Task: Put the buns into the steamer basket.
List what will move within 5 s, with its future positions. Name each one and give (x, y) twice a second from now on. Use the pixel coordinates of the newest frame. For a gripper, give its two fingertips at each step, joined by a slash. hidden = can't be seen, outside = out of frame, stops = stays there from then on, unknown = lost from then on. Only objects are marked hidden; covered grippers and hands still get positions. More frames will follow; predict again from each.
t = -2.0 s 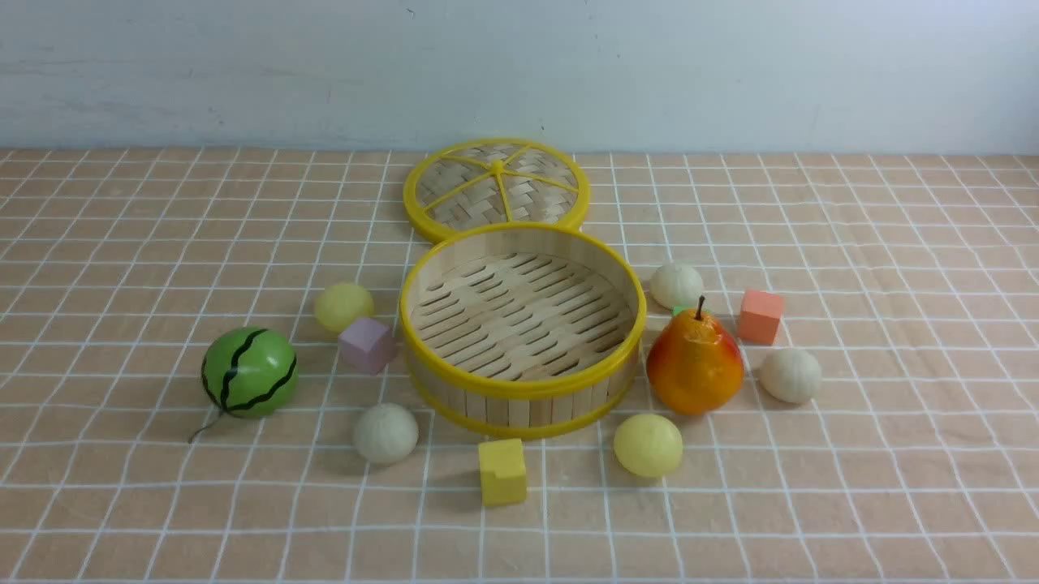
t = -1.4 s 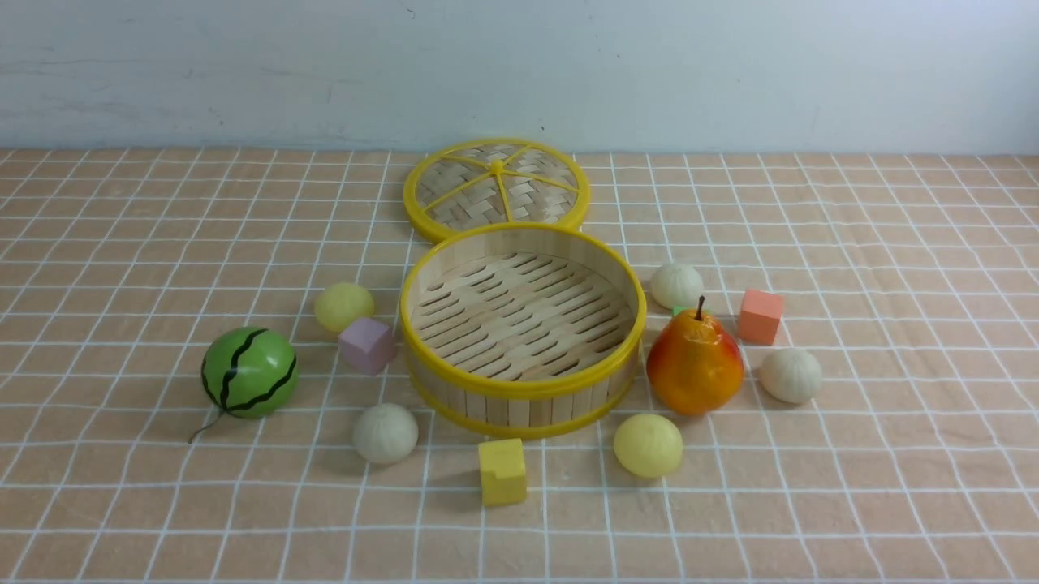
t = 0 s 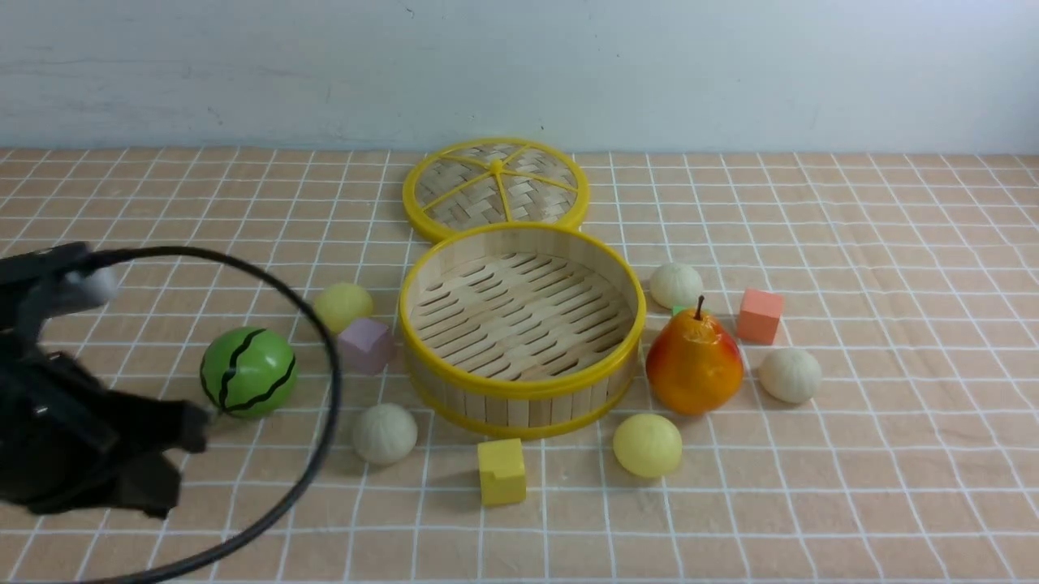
white bun: (385, 433) (385, 433) (385, 433) (398, 393) (441, 335) (478, 342) stops
yellow bun: (344, 308) (344, 308) (344, 308) hidden (344, 308) (344, 308) (344, 308) (342, 304) (334, 292) (413, 271) (467, 281)
robot's left gripper: (156, 491)/(156, 491) (356, 413)/(360, 414) (373, 398)/(403, 408) (389, 416)/(392, 418) (467, 273)/(467, 273) (466, 301)/(506, 316) (317, 270)/(342, 275) (333, 272)/(364, 281) (344, 292)/(351, 294) (412, 181)/(412, 181) (472, 267)/(485, 273)

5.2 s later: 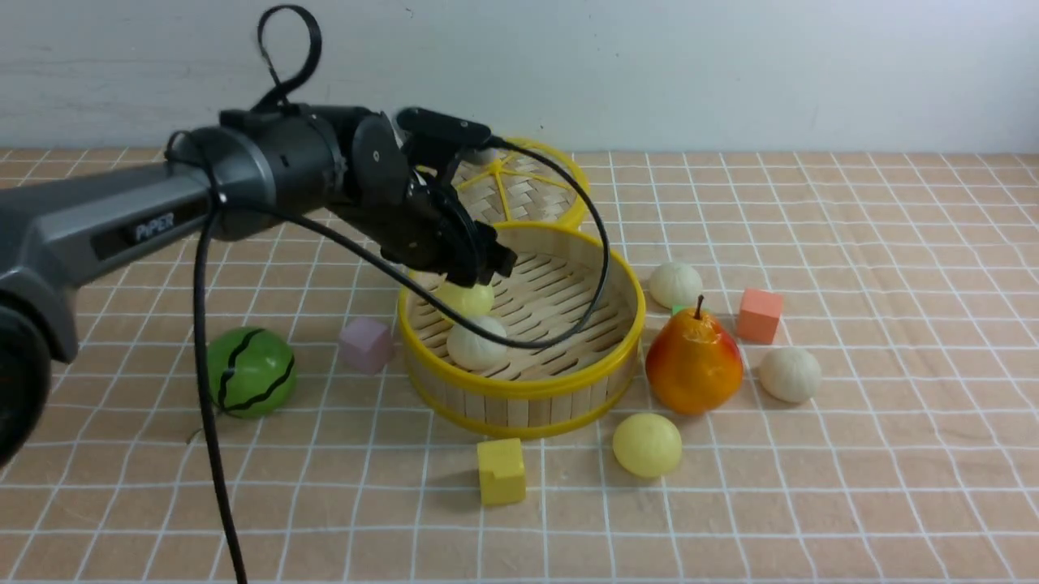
yellow bun: (648, 444) (648, 444) (648, 444) (648, 444) (648, 444) (648, 444) (648, 444) (648, 445) (648, 446) (649, 448) (649, 406)
robot's left gripper: (455, 259)/(495, 273) (319, 97)/(319, 97) (59, 467)/(59, 467) outside outside stops
robot's right gripper: outside outside outside outside outside outside (1001, 508)/(1005, 508) (745, 447)/(753, 445) (632, 421)/(669, 409) (626, 424)/(657, 413) (649, 419)/(651, 418)

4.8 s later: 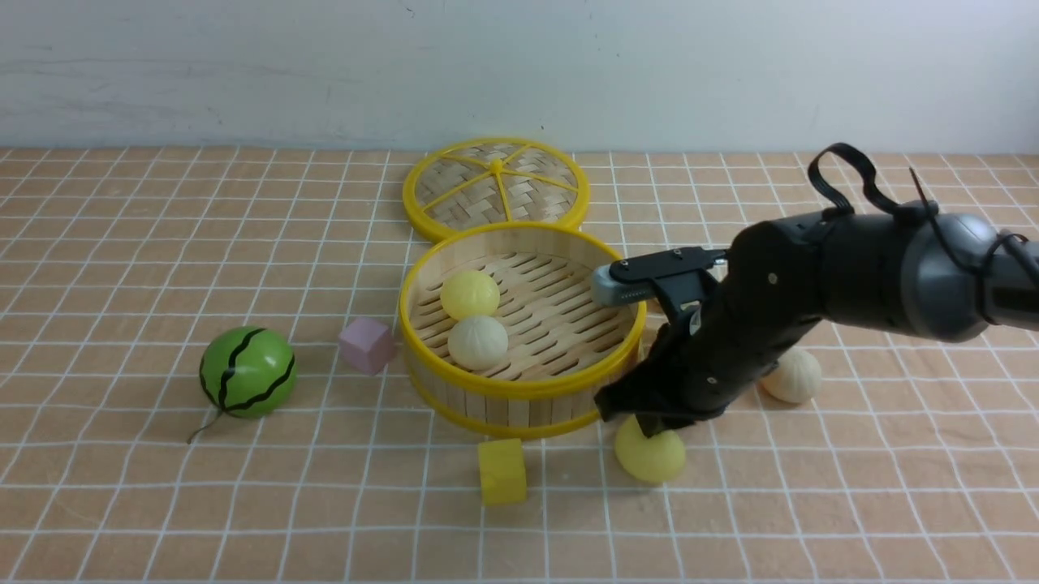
yellow bun: (649, 449) (648, 341) (563, 326) (550, 344) stops
white bun: (791, 375) (791, 375) (791, 375) (791, 375) (791, 375) (791, 375) (787, 375) (797, 371) (591, 248) (574, 293) (571, 292)
robot's right gripper: (642, 425)/(647, 423) (640, 314)/(643, 313) (561, 295)/(564, 295) (550, 284)/(603, 276) (843, 354)/(882, 353) (784, 341)/(817, 344) (774, 362)/(805, 363) (798, 358)/(800, 358) (601, 229)/(604, 228) (561, 286)/(593, 277) (678, 250)/(716, 244)

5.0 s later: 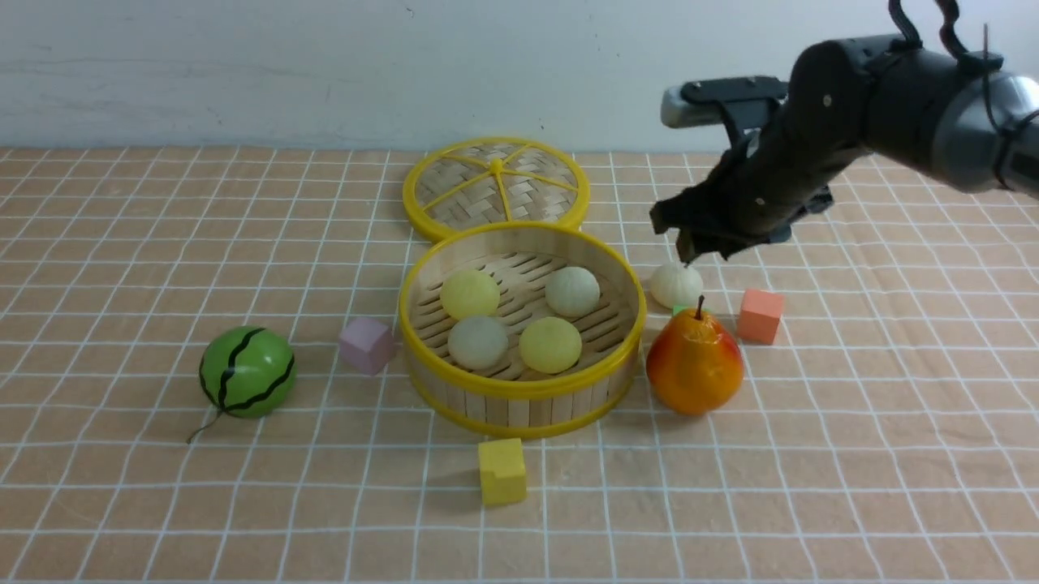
white bun: (675, 287) (675, 287) (675, 287) (660, 251) (524, 250) (518, 242) (519, 269) stops
robot's right gripper: (678, 250)/(716, 244) (664, 257)/(694, 254) (662, 271)/(685, 268) (679, 203)/(682, 202) (520, 223)/(523, 222) (518, 220)/(522, 219) (506, 253)/(535, 246) (610, 177)/(652, 167) (956, 234)/(956, 234) outside outside

